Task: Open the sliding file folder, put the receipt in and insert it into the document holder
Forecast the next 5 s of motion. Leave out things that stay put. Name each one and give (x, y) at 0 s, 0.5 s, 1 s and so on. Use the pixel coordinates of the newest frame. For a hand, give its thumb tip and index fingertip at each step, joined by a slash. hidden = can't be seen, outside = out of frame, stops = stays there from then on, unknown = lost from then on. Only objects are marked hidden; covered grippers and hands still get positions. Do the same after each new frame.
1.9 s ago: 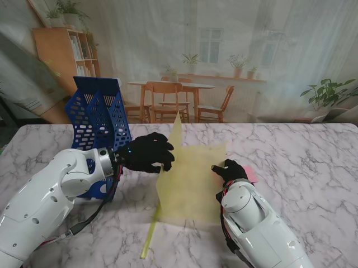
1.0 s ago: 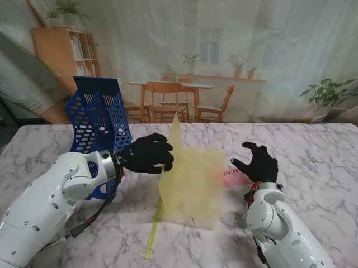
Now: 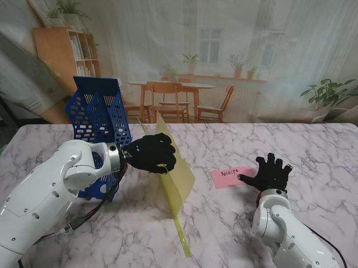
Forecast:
yellow translucent sliding file folder: (172, 171) (174, 182) (171, 183) (169, 184) (169, 185) (170, 185) (171, 186) (174, 187) (177, 188) (179, 189) (180, 189)
pink paper receipt: (234, 177) (234, 177) (234, 177) (234, 177) (237, 174) (239, 172) (237, 169) (232, 166) (226, 165) (220, 172) (211, 179)
left black robot hand: (166, 171)/(170, 169) (172, 175)/(178, 171) (172, 176)/(178, 172) (171, 177)/(177, 173) (172, 177)/(178, 174) (173, 178)/(178, 175) (176, 178)/(181, 176) (181, 179)/(187, 176) (185, 180)/(191, 177) (187, 182)/(194, 179) (190, 182)/(197, 179)
right black robot hand: (238, 176)/(258, 159) (238, 178)/(258, 161) (237, 180)/(257, 164) (237, 182)/(256, 166) (241, 180)/(255, 167) (245, 179)/(254, 167) (244, 176)/(251, 166) (239, 171)/(246, 163) (235, 168)/(241, 162) (229, 173)/(235, 166) (219, 178)/(224, 172)

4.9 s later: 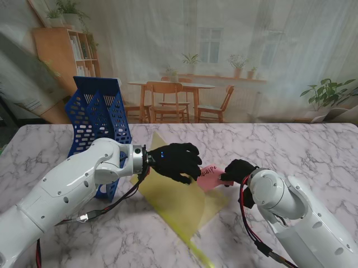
yellow translucent sliding file folder: (180, 189) (181, 189) (181, 189) (185, 190) (185, 193) (185, 192) (185, 191) (189, 192) (190, 193) (189, 192) (187, 192)
pink paper receipt: (213, 178) (202, 183) (199, 185) (200, 186) (202, 187) (202, 186) (200, 185) (193, 189) (191, 197) (186, 197) (182, 198)
left black robot hand: (190, 182)/(196, 179) (192, 180)/(198, 178) (193, 181)/(199, 179) (200, 181)/(206, 179) (201, 181)/(207, 178) (201, 181)/(207, 178) (201, 181)/(207, 179) (205, 181)/(212, 179) stops
right black robot hand: (220, 177)/(226, 171) (209, 183)/(215, 177) (209, 183)/(215, 178) (211, 184)/(217, 178) (213, 183)/(219, 178) (213, 183)/(219, 178) (210, 183)/(217, 178) (203, 184)/(209, 178) (200, 190)/(203, 182) (197, 193)/(198, 184) (193, 195)/(195, 185)

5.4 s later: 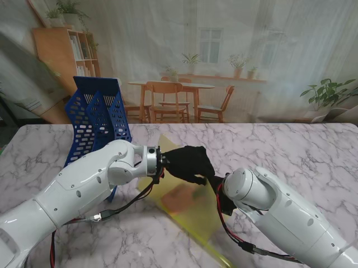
yellow translucent sliding file folder: (187, 193) (188, 193) (189, 193) (191, 193) (194, 191) (195, 191) (195, 192) (195, 190) (194, 188) (192, 189) (189, 191)
right black robot hand: (193, 194)/(195, 183) (204, 179)/(207, 170) (215, 164)/(219, 157) (224, 151)/(230, 145) (226, 145)/(235, 144) (221, 151)/(235, 161) (221, 151)/(229, 159) (222, 148)/(227, 156) (222, 150)/(228, 160) (217, 154)/(223, 168) (213, 156)/(215, 173)

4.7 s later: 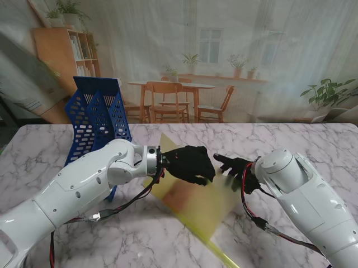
yellow translucent sliding file folder: (191, 190) (188, 191) (186, 192) (184, 192) (184, 189) (184, 184) (185, 189) (194, 187) (195, 187) (194, 188) (194, 190)
pink paper receipt: (179, 193) (176, 193) (175, 193) (173, 193) (174, 190) (177, 185) (176, 188) (187, 186) (189, 188) (187, 190) (187, 191)
left black robot hand: (206, 183)/(212, 181) (208, 182)/(214, 179) (209, 179)/(215, 177) (209, 179)/(215, 175) (209, 179)/(216, 175) (211, 179)/(218, 174) (215, 181)/(230, 165) (211, 161)/(219, 147) (187, 165)/(196, 142) (186, 162)/(200, 136) (187, 162)/(195, 146)
right black robot hand: (214, 156)/(220, 170) (214, 155)/(214, 172) (218, 160)/(213, 173) (218, 170)/(215, 176) (218, 177)/(218, 177) (219, 182)/(221, 175) (222, 186)/(224, 175) (232, 177)/(234, 169) (234, 175)/(236, 167) (231, 176)/(234, 168) (231, 177)/(233, 168)

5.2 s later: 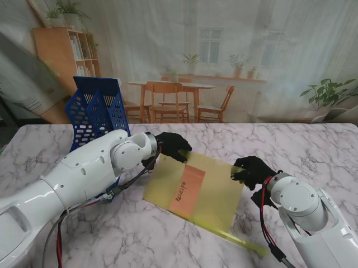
yellow translucent sliding file folder: (194, 191) (195, 191) (195, 191) (199, 192) (200, 192) (210, 177) (221, 159) (227, 135) (217, 129) (214, 131) (221, 128)
pink paper receipt: (187, 191) (187, 190) (187, 190) (190, 189) (191, 189) (204, 174) (215, 155) (220, 135) (210, 135) (207, 139) (213, 136)
left black robot hand: (186, 162)/(190, 153) (187, 162)/(190, 153) (187, 161)/(191, 154) (191, 160)/(195, 153) (192, 160)/(196, 153) (194, 151)/(201, 138) (192, 146)/(199, 131) (185, 154)/(186, 143) (194, 167)/(193, 152) (204, 168)/(202, 153) (213, 170)/(211, 156)
right black robot hand: (231, 177)/(233, 168) (233, 173)/(237, 157) (233, 170)/(237, 146) (209, 166)/(214, 141) (203, 173)/(210, 156) (215, 160)/(219, 147) (227, 146)/(230, 136) (238, 130)/(242, 121) (240, 126)/(245, 116) (240, 128)/(245, 118) (243, 128)/(248, 118)

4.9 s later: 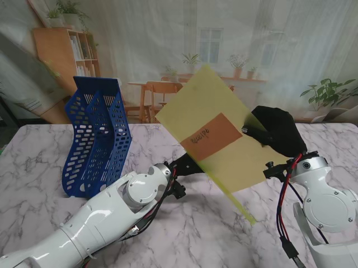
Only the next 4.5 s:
yellow translucent sliding file folder: (219, 130) (221, 128) (221, 127) (219, 124) (223, 124) (227, 129) (229, 133) (224, 127) (229, 119) (240, 109)
pink paper receipt: (211, 137) (213, 136) (213, 135) (214, 133) (216, 130) (217, 131) (217, 134) (213, 140) (218, 133) (224, 124)
left black robot hand: (211, 169)/(209, 155) (213, 176)/(212, 160) (214, 175)/(211, 161) (214, 162)/(207, 153) (206, 159)/(200, 149) (201, 157)/(196, 146) (197, 155)/(193, 143) (195, 150)/(191, 137) (195, 147)/(192, 135) (196, 146)/(195, 133)
right black robot hand: (242, 130)/(247, 119) (243, 128)/(248, 118) (244, 128)/(249, 119) (245, 129)/(250, 119) (249, 132)/(255, 122) (247, 142)/(252, 131) (242, 150)/(248, 139) (232, 146)/(236, 137) (239, 138)/(243, 130) (244, 131)/(248, 123)

